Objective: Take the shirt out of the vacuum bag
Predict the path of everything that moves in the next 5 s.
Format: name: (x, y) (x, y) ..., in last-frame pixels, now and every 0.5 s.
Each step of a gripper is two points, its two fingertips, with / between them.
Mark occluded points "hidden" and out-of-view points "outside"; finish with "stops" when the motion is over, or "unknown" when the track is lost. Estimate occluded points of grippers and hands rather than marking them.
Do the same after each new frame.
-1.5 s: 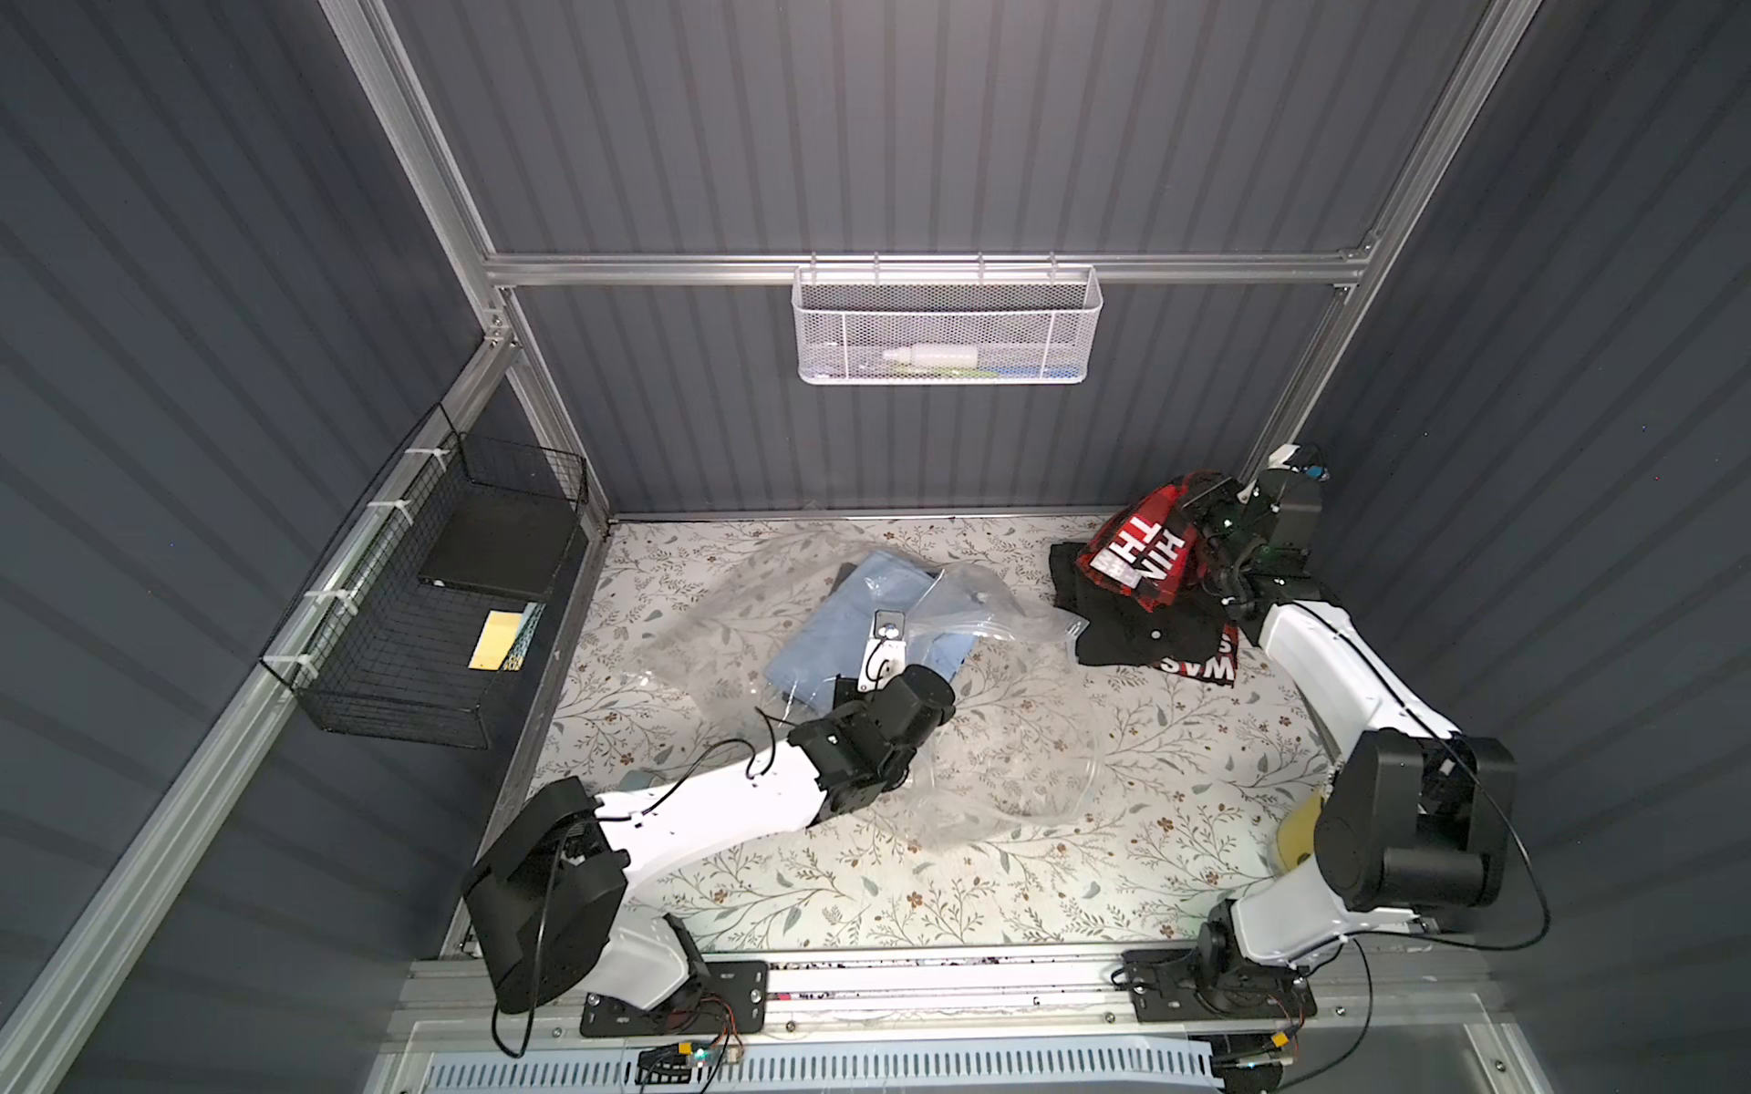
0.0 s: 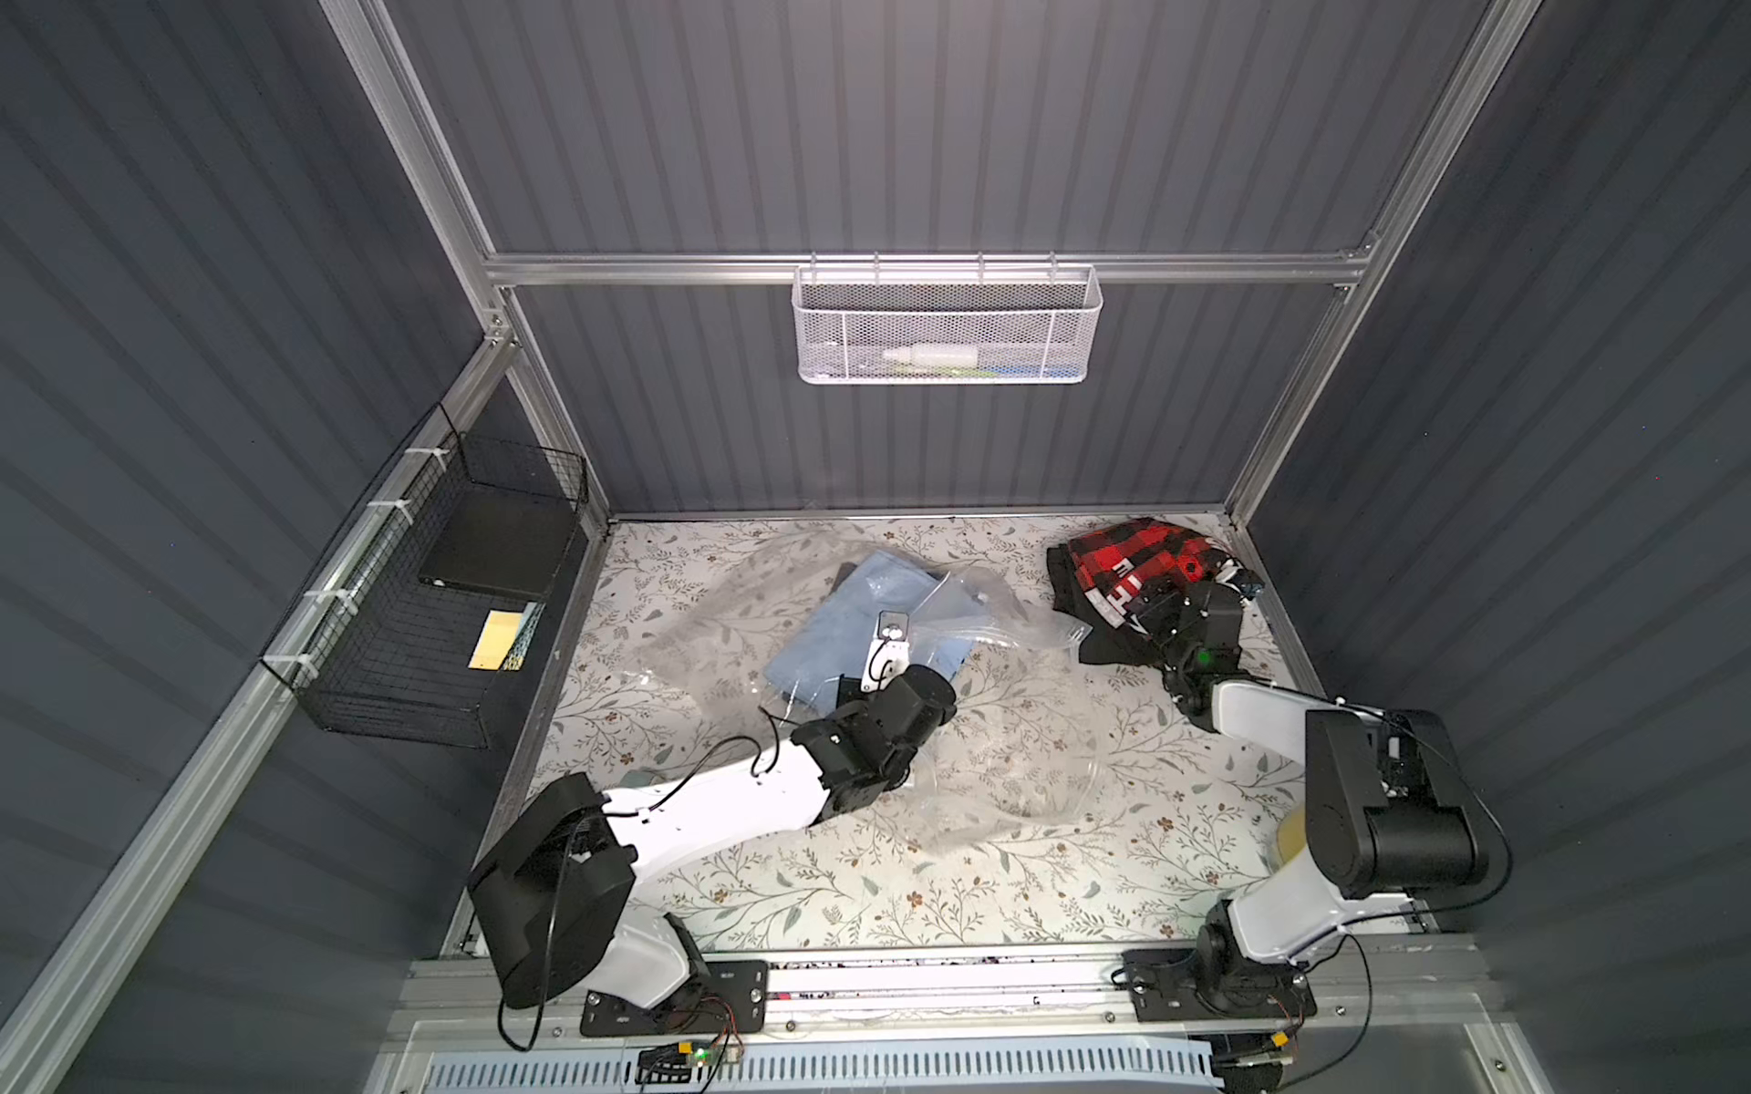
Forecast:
robot's right gripper: (1148, 581)/(1179, 617) (1144, 584)/(1164, 604) (1134, 572)/(1136, 574) (1124, 548)/(1124, 551) (1114, 606)/(1114, 609) (1105, 616)/(1110, 642) (1140, 595)/(1155, 632) (1152, 502)/(1171, 540) (1137, 575)/(1155, 610) (1126, 509)/(1154, 540) (1048, 590)/(1082, 607)

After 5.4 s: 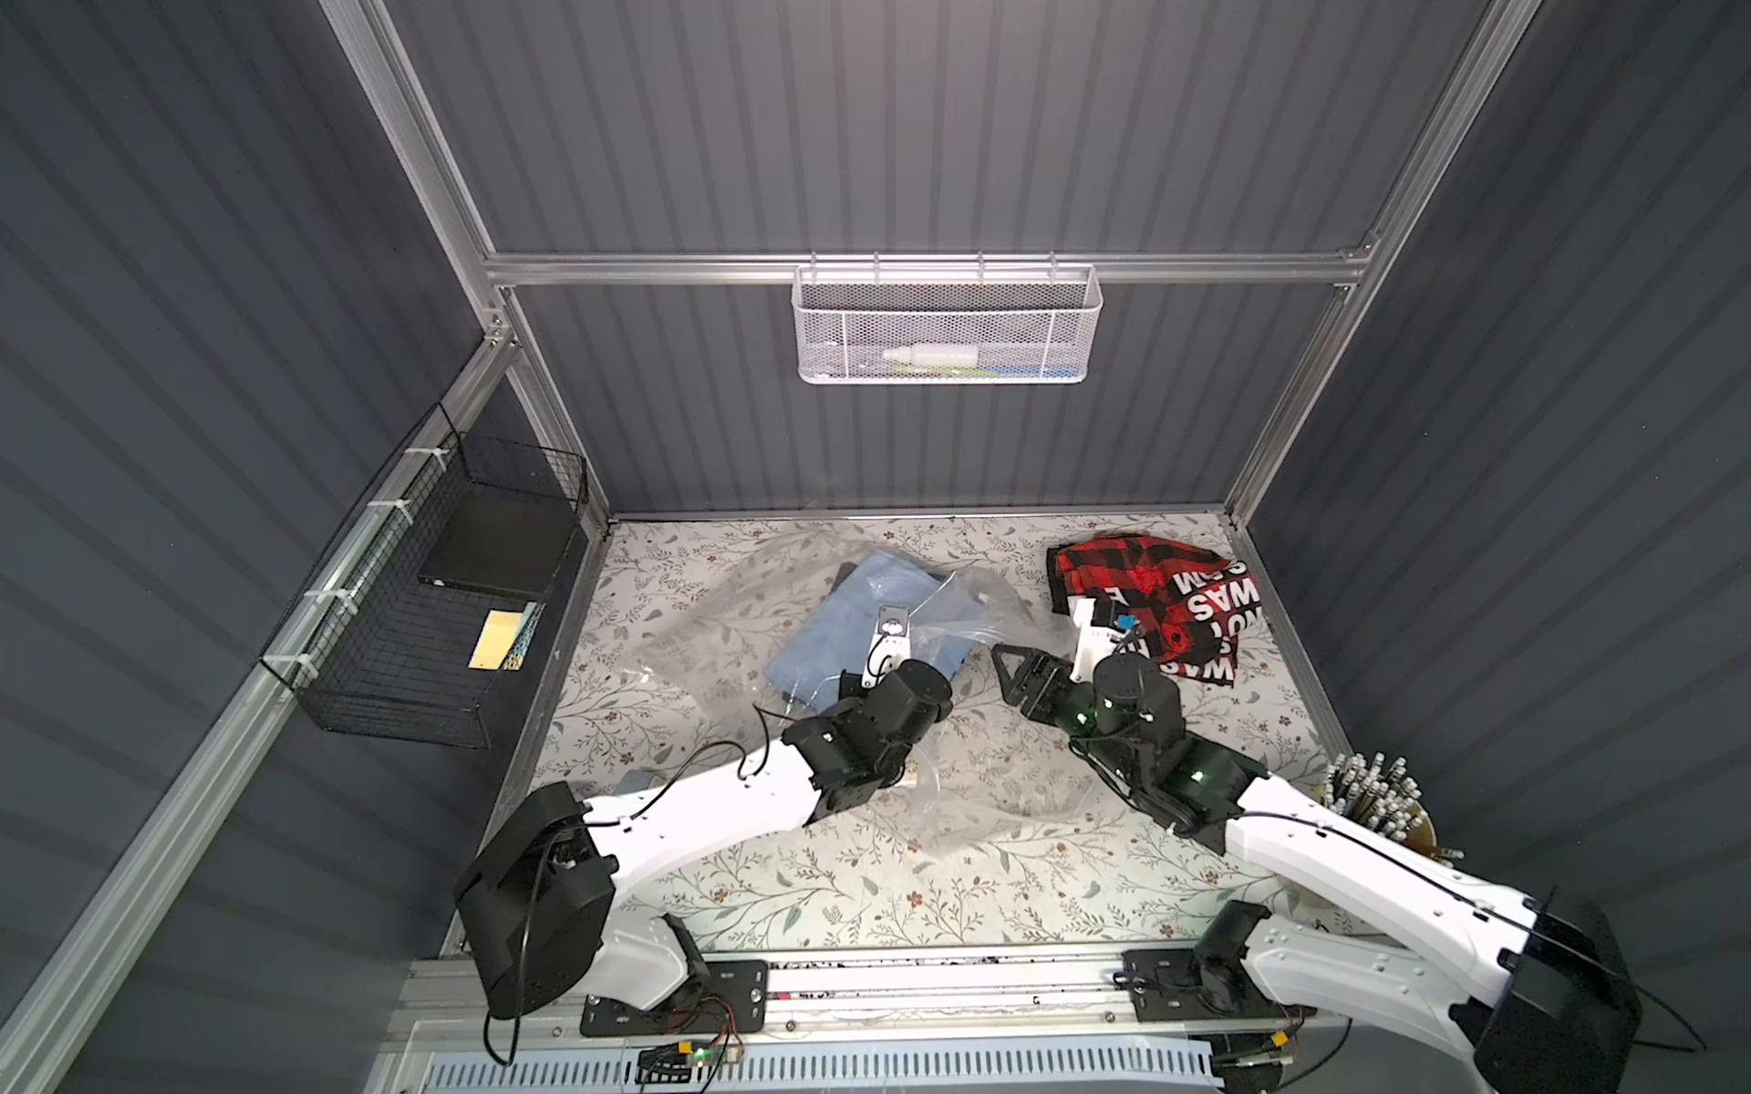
robot's right gripper: (995, 649)/(1030, 661) (956, 666)/(988, 677) (939, 690)/(974, 701) (922, 670)/(955, 683) (914, 658)/(945, 671) (932, 644)/(947, 652) (921, 641)/(938, 651) (907, 648)/(928, 659) (908, 656)/(911, 657) (909, 643)/(911, 643) (927, 655)/(928, 656)

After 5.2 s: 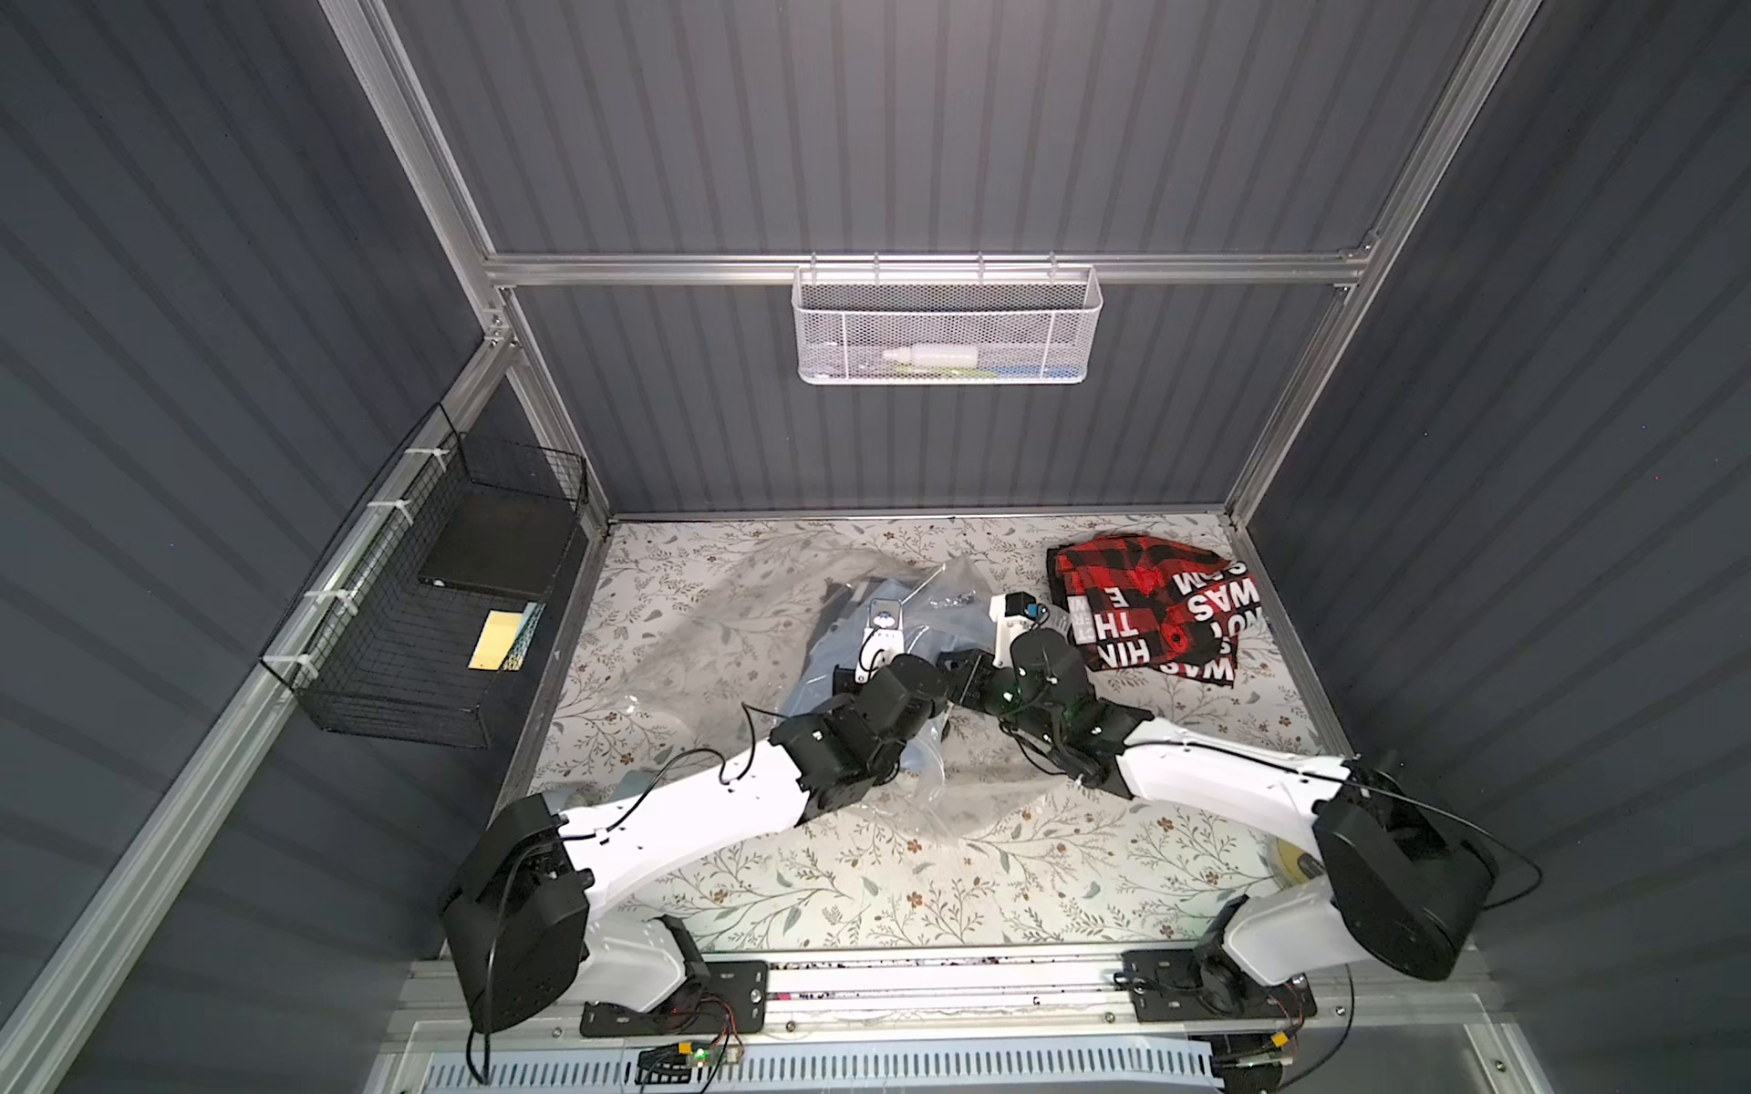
light blue shirt: (897, 665) (929, 667) (961, 670) (993, 673) (1029, 651) (1097, 590) (1140, 547) (1157, 522) (1174, 498) (1141, 561) (1146, 561)
robot's right gripper: (937, 659)/(938, 660) (974, 648)/(976, 648) (1009, 607)/(1011, 608) (1016, 577)/(1017, 577) (1067, 554)/(1067, 554) (1113, 518)/(1114, 518) (1215, 429)/(1216, 430) (1233, 415)/(1233, 417) (1208, 418)/(1209, 419) (1182, 521)/(1184, 522) (1177, 541)/(1196, 563)

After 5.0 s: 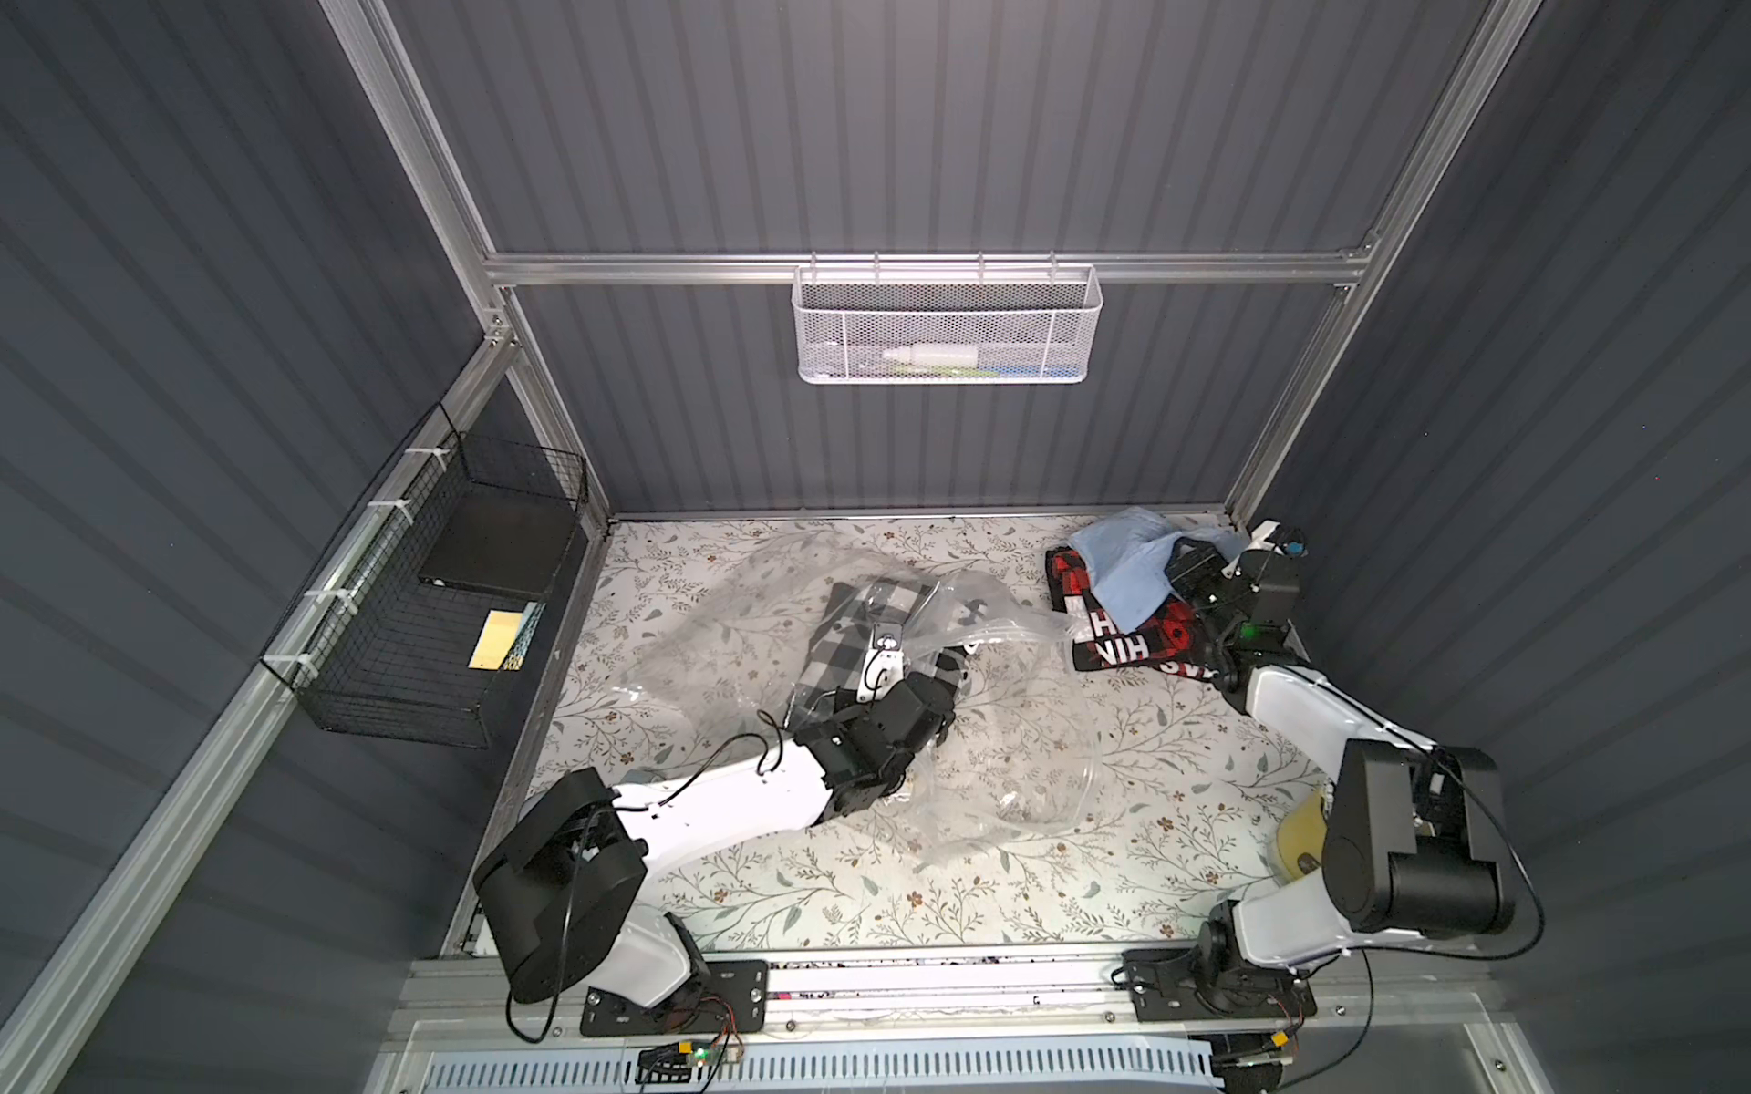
light blue shirt: (1146, 561) (1150, 565) (1155, 568) (1159, 569) (1145, 559) (1127, 562) (1123, 579) stops
robot's right gripper: (1177, 541)/(1196, 563) (1150, 574)/(1173, 600) (1122, 584)/(1143, 603) (1143, 593)/(1145, 594) (1136, 572)/(1137, 574) (1115, 560)/(1115, 562) (1105, 636)/(1106, 639) (1146, 590)/(1162, 631) (1174, 596)/(1185, 649) (1188, 611)/(1191, 632) (1214, 583)/(1214, 585)

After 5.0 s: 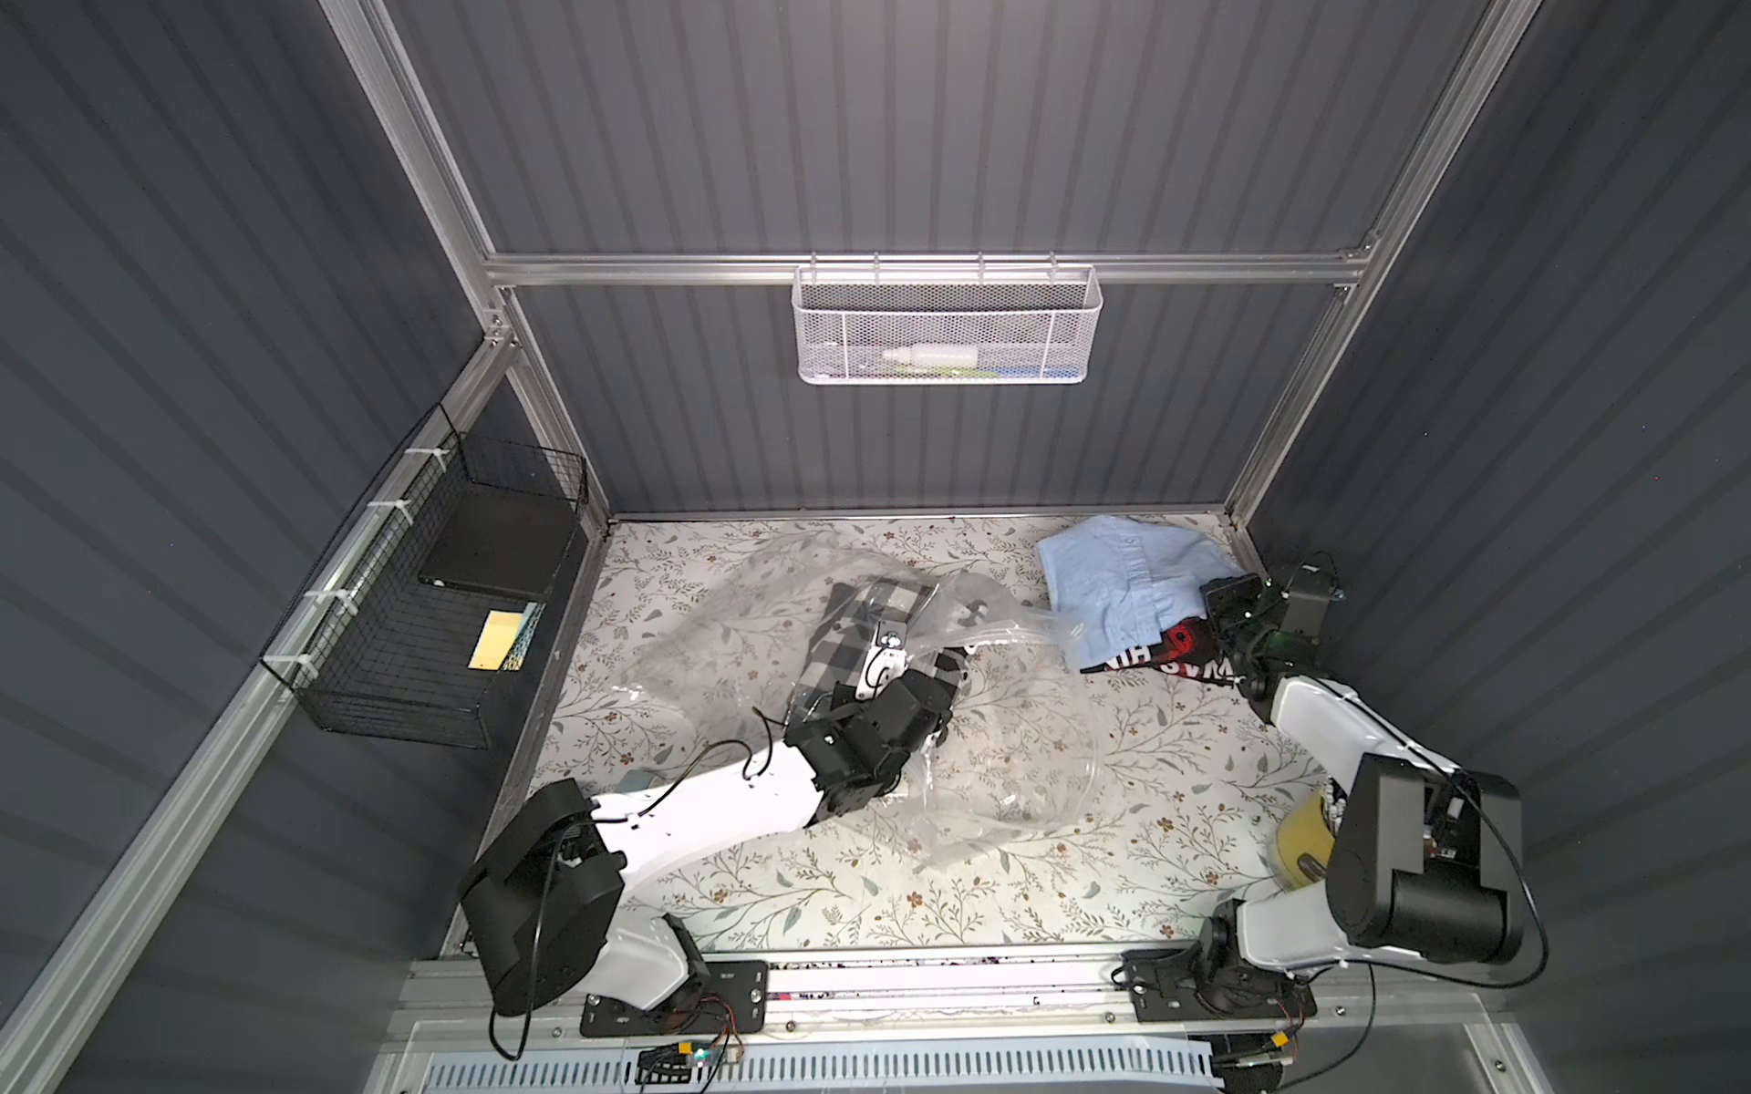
robot's left gripper: (877, 677)/(877, 677) (879, 679)/(879, 679) (881, 680)/(881, 680) (882, 680)/(882, 680) (883, 674)/(883, 674) (887, 675)/(887, 675) (891, 664)/(891, 664) (913, 625)/(913, 625) stops
robot's right gripper: (1214, 583)/(1214, 585) (1224, 624)/(1225, 626) (1232, 615)/(1246, 648) (1210, 562)/(1225, 595) (1127, 575)/(1144, 602) (1132, 531)/(1155, 557) (1091, 562)/(1116, 578) (980, 681)/(1006, 685) (953, 716)/(979, 720) (945, 717)/(972, 727) (937, 696)/(963, 709)

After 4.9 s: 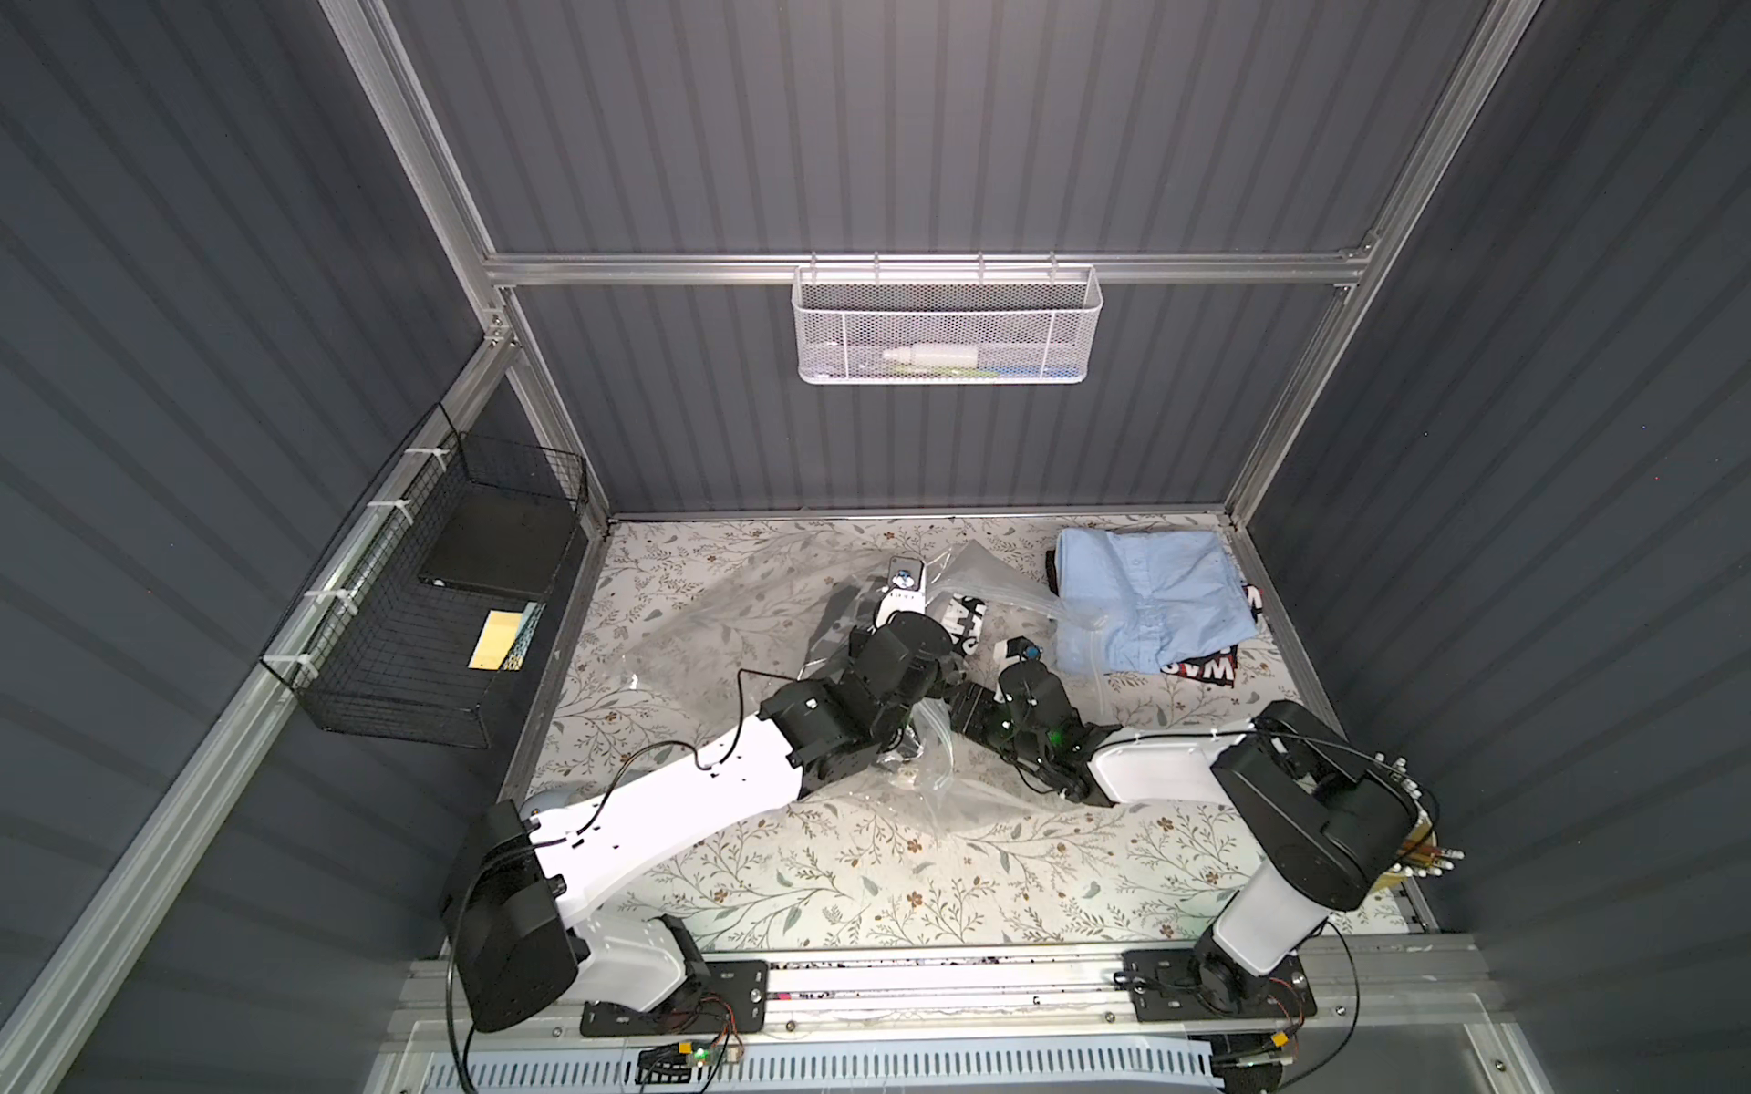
gray and white checked shirt: (886, 659) (883, 656) (880, 653) (875, 651) (875, 651) (875, 651) (888, 661) (904, 673) (913, 679) stops
robot's right gripper: (936, 698)/(962, 711) (923, 686)/(946, 699) (917, 680)/(930, 688) (915, 677)/(918, 678) (910, 676)/(918, 679) (913, 677)/(926, 682) (929, 667)/(931, 668) (954, 690)/(956, 691) (959, 699)/(971, 702) (966, 696)/(974, 697) (974, 682)/(975, 682)

